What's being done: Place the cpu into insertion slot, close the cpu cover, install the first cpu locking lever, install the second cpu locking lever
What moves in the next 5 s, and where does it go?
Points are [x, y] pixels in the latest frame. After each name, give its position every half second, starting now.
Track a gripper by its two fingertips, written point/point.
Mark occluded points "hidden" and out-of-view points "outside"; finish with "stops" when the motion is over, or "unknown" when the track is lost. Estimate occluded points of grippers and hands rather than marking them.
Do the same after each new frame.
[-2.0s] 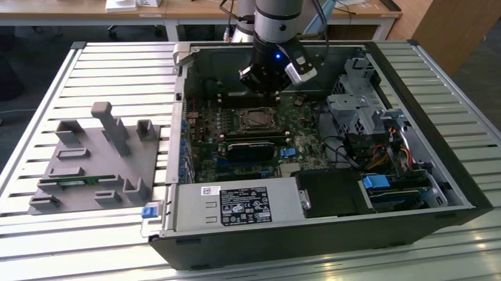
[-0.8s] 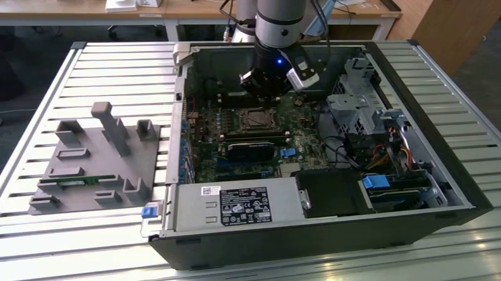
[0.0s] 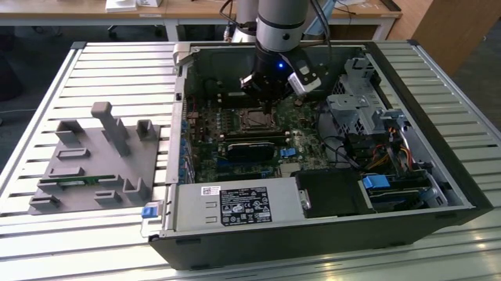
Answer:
gripper: [266, 117]/[266, 117] [267, 118]/[266, 118] [267, 120]/[267, 120] [268, 122]/[267, 122] [268, 124]/[268, 124] [268, 125]/[268, 125] [269, 125]/[268, 125] stops

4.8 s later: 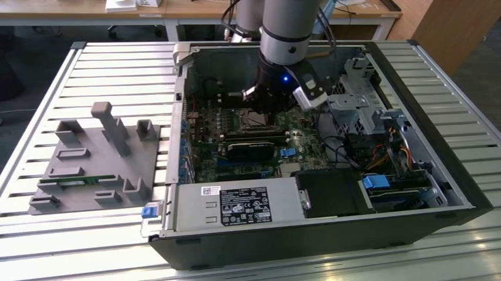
gripper: [269, 129]/[269, 129] [270, 130]/[269, 130] [265, 129]/[265, 129] [260, 130]/[260, 130] [254, 130]/[254, 130] [254, 131]/[253, 131] stops

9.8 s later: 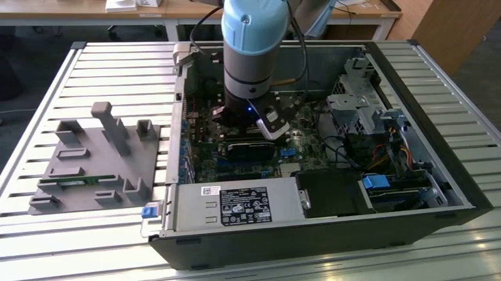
gripper: [242, 137]/[242, 137] [242, 138]/[242, 138] [241, 137]/[241, 137] [241, 137]/[241, 137] [241, 136]/[240, 136] [240, 136]/[239, 136] [239, 136]/[239, 136] [239, 133]/[239, 133] [239, 131]/[239, 131] [239, 129]/[239, 129] [240, 127]/[239, 127]

